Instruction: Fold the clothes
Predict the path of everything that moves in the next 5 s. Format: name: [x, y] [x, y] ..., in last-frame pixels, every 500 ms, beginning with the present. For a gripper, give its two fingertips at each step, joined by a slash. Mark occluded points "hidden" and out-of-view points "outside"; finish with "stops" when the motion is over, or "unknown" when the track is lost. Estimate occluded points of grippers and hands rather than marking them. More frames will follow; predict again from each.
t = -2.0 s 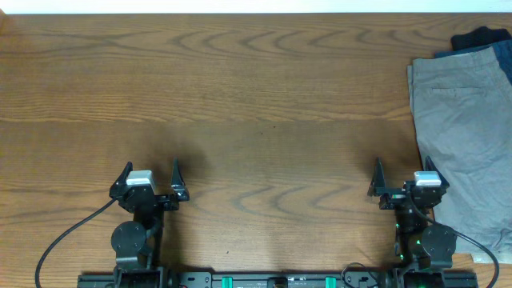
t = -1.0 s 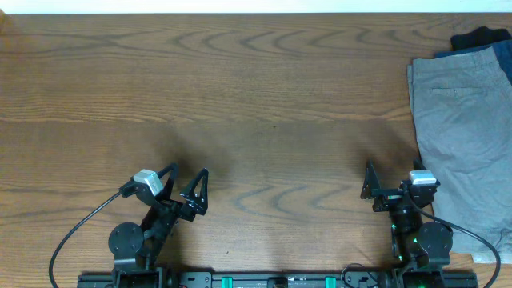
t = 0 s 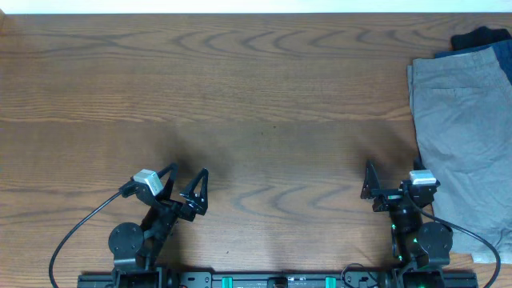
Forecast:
robot's right gripper: [369, 161]/[412, 158] [365, 162]/[407, 158] [343, 175]/[366, 166] [350, 173]/[376, 154] [372, 121]/[413, 117] [362, 93]/[403, 95] [383, 68]/[427, 68] [394, 76]/[434, 71] [399, 91]/[434, 87] [415, 92]/[443, 90] [430, 95]/[430, 95]

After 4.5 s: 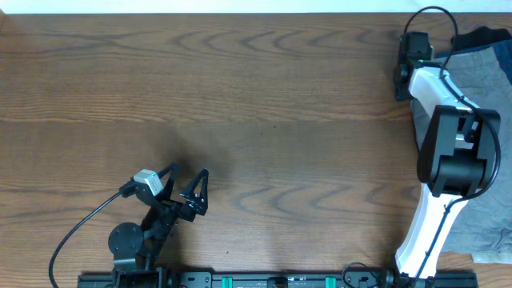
gray shorts: [471, 152] [475, 150] [479, 148] [482, 146] [397, 131] [320, 138] [300, 141] [292, 143] [285, 145] stops
robot's right gripper: [415, 92]/[443, 90] [430, 95]/[430, 95] [448, 77]/[448, 77] [458, 58]/[458, 58] [337, 54]/[337, 54] [225, 107]/[226, 107] [234, 106]/[273, 96] [338, 113]/[382, 116] [379, 127]/[418, 142] [381, 137]/[406, 150] [381, 139]/[400, 149]

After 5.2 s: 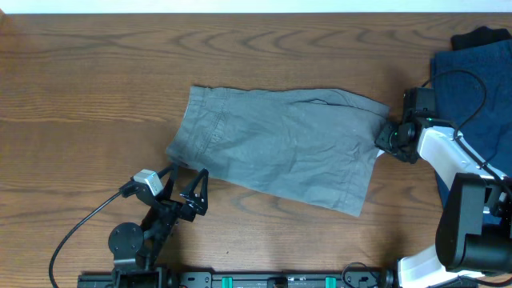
gray shorts: [285, 145] [286, 143] [286, 141] [289, 137] stops
robot's left gripper: [178, 165]/[207, 173] [178, 165]/[207, 173] [178, 165]/[207, 173] [178, 165]/[207, 173] [178, 165]/[207, 173] [178, 165]/[207, 173] [178, 165]/[207, 173] [178, 165]/[207, 173] [178, 165]/[207, 173] [182, 166]/[209, 174] [191, 162]/[217, 180]
robot's right gripper: [383, 141]/[394, 148] [388, 143]/[388, 143] [393, 130]/[393, 130] [402, 111]/[402, 111] [398, 96]/[398, 96] [378, 91]/[409, 108] [383, 92]/[417, 110] [336, 140]/[344, 142] [336, 160]/[336, 160] [333, 154]/[362, 162] [343, 149]/[378, 162]

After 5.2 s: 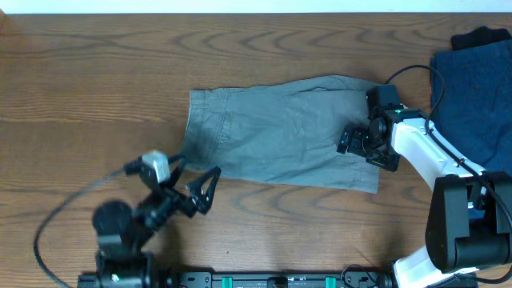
robot's left gripper: [190, 153]/[218, 169] [176, 151]/[208, 151] [170, 153]/[203, 149] [195, 146]/[196, 146] [196, 156]/[196, 156] [197, 160]/[198, 160] [197, 179]/[197, 179] [193, 178]/[194, 178] [170, 159]/[185, 151] [183, 157]/[184, 157] [198, 167]/[199, 167]
robot's right gripper: [343, 149]/[378, 162] [340, 150]/[374, 163] [332, 146]/[365, 160] [344, 153]/[344, 153] [336, 155]/[336, 155] [332, 160]/[332, 160] [333, 158]/[333, 158] [346, 157]/[346, 157] [361, 143]/[382, 151] [358, 158]/[358, 158] [355, 176]/[355, 176]

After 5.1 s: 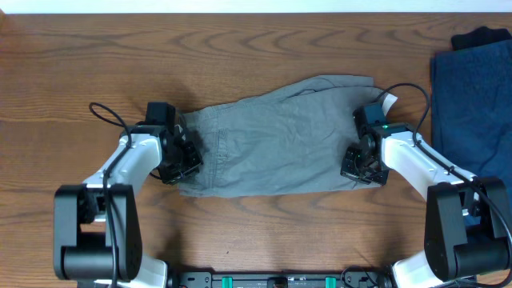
gray shorts: [288, 140] [290, 142] [290, 142] [290, 142] [290, 142] [290, 142] [290, 142] [290, 142] [297, 141] [283, 147] [243, 147]
robot's left gripper: [199, 169]/[200, 169] [198, 172]/[198, 171] [169, 157]/[201, 143] [156, 150]/[184, 137] [162, 160]/[189, 146] [167, 160]/[194, 147] [176, 162]/[201, 150] [186, 166]/[210, 155] [200, 165]/[206, 161] [191, 172]/[191, 172] [152, 148]/[153, 148]
robot's right gripper: [355, 177]/[355, 177] [360, 182]/[360, 182] [352, 155]/[389, 169] [373, 134]/[411, 149] [395, 134]/[433, 153] stops

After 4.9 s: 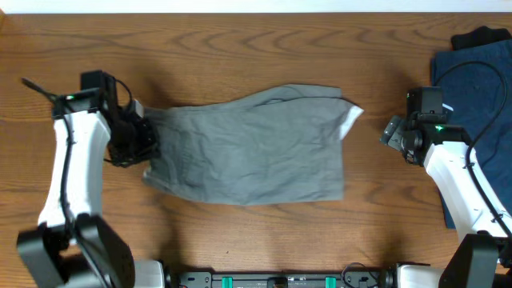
gray shorts: [250, 148] [214, 142] [233, 143] [243, 144] [248, 145] [254, 147] [258, 147] stops
robot's left gripper: [159, 152]/[159, 152] [149, 132]/[150, 132] [205, 130]/[207, 130] [237, 139]/[238, 139] [261, 137]/[262, 137] [282, 142]/[283, 142] [286, 142]/[286, 142] [274, 139]/[298, 146] [282, 121]/[284, 121] [290, 117]/[291, 117] [291, 120]/[292, 121]

